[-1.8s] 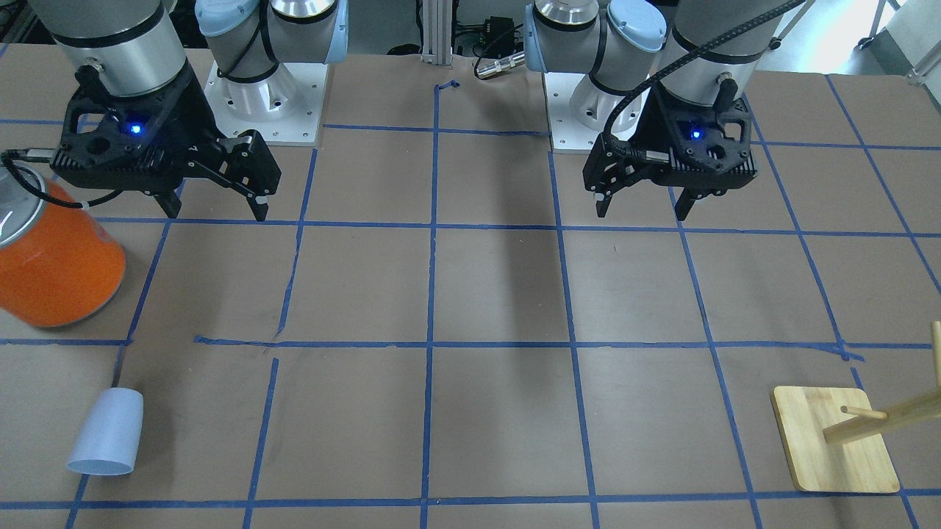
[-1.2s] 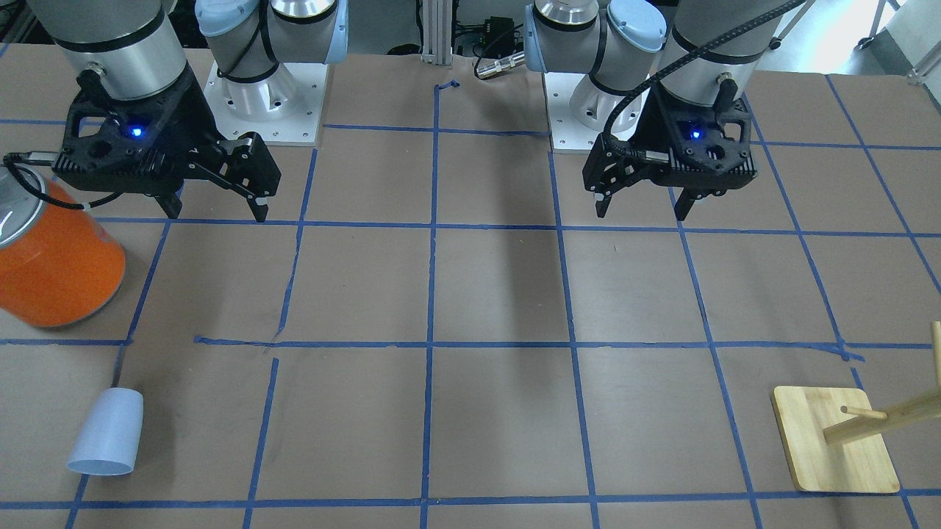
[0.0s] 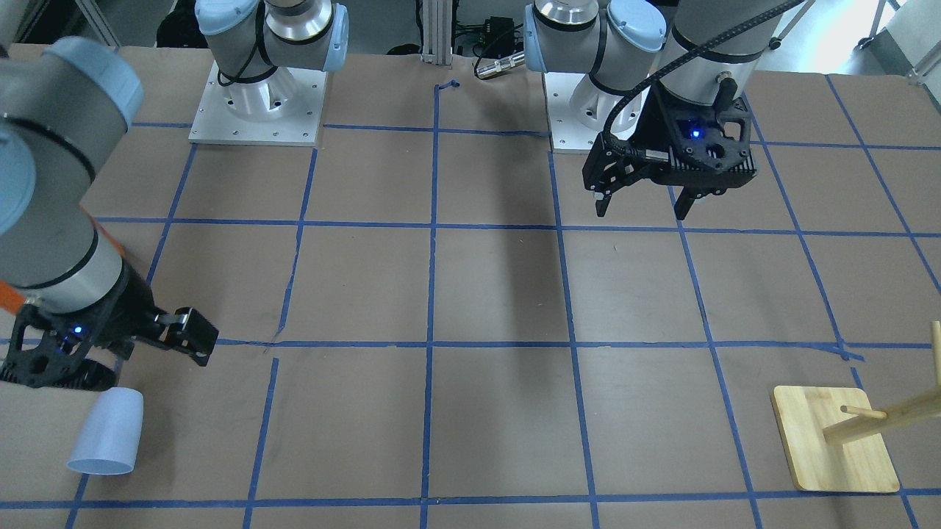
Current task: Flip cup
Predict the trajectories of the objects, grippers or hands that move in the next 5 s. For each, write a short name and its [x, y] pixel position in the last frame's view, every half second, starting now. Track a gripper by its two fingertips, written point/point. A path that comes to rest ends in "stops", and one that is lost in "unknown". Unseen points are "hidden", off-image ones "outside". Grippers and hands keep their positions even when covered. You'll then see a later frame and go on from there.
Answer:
light blue cup: [109, 432] [109, 432] [111, 432] [148, 432] [186, 432] [253, 423] [390, 394] [446, 377] [459, 367] [463, 364] [468, 361]
robot's right gripper: [204, 357]/[133, 351] [149, 429]/[83, 428] [141, 437]/[80, 437] [149, 439]/[95, 441] [157, 436]/[104, 442] [290, 413]/[240, 438] [433, 368]/[401, 406] [473, 358]/[466, 401] [466, 350]/[466, 392] [464, 346]/[466, 388] [464, 336]/[465, 386]

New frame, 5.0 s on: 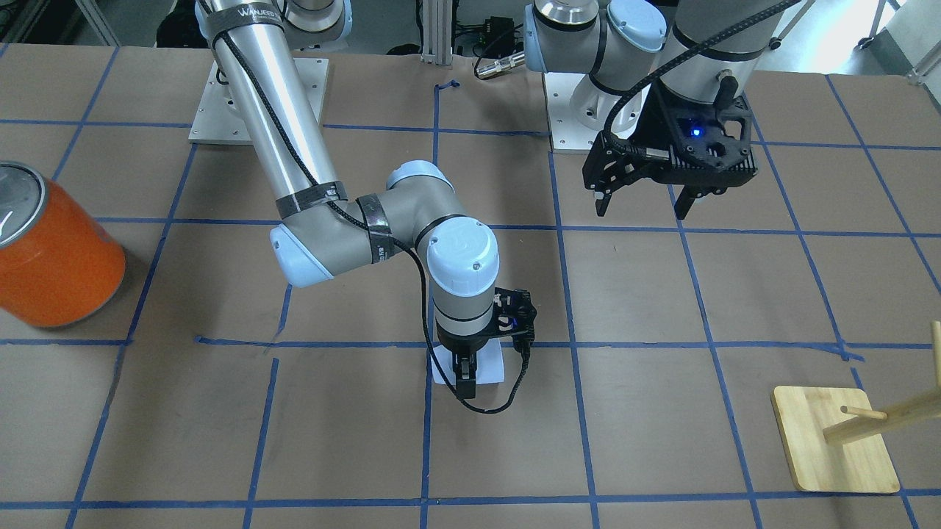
light blue cup: [468, 361] [468, 361] [468, 362] [468, 362] [468, 363] [468, 363] [468, 363] [468, 363] [466, 366] [464, 369] [508, 379]
robot's left gripper: [673, 216]/[601, 213] [673, 215]/[601, 213] [667, 217]/[596, 213] [628, 241]/[567, 231] [574, 296]/[528, 281] [544, 332]/[508, 319] [517, 354]/[489, 344] [494, 356]/[471, 349] [481, 368]/[461, 359] [470, 375]/[469, 374] [477, 381]/[475, 381]
robot's right gripper: [464, 336]/[465, 386] [456, 323]/[456, 375] [397, 274]/[383, 331] [312, 203]/[279, 260] [292, 190]/[241, 242] [275, 180]/[195, 206] [274, 163]/[193, 169] [266, 154]/[183, 158] [263, 135]/[178, 139] [264, 130]/[180, 134] [267, 134]/[187, 131]

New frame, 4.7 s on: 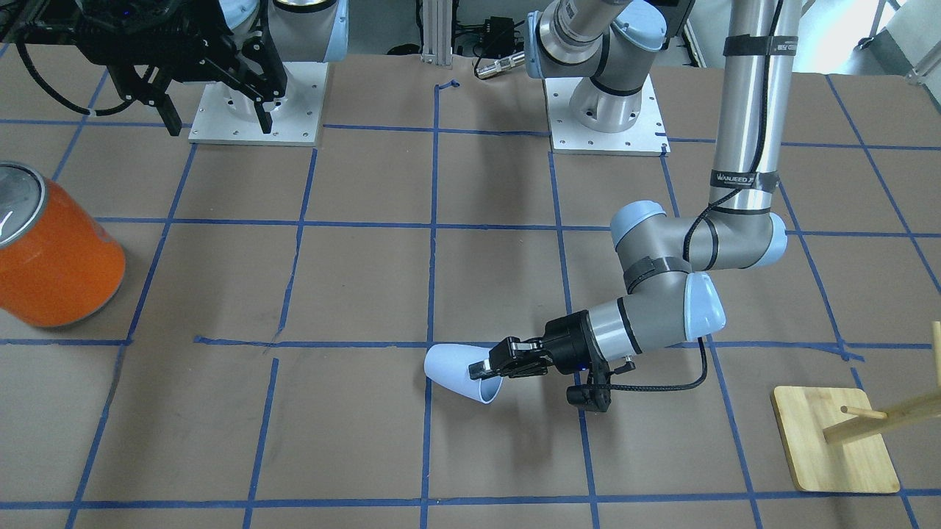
light blue cup: [463, 370] [537, 385] [611, 400] [685, 415] [700, 453] [690, 448] [688, 445] [688, 444] [686, 440] stops
robot's left gripper: [470, 375]/[469, 374] [487, 387]/[485, 387] [564, 393]/[561, 393] [662, 414]/[659, 414] [678, 458]/[674, 457] [665, 449]/[661, 449] [663, 446]/[660, 446] [671, 447]/[665, 447] [694, 435]/[644, 433] [707, 352]/[649, 354] [702, 237]/[636, 239]
robot's right gripper: [265, 130]/[182, 132] [268, 137]/[189, 133] [266, 141]/[188, 135] [248, 163]/[168, 157] [233, 191]/[148, 185] [234, 200]/[149, 194] stops

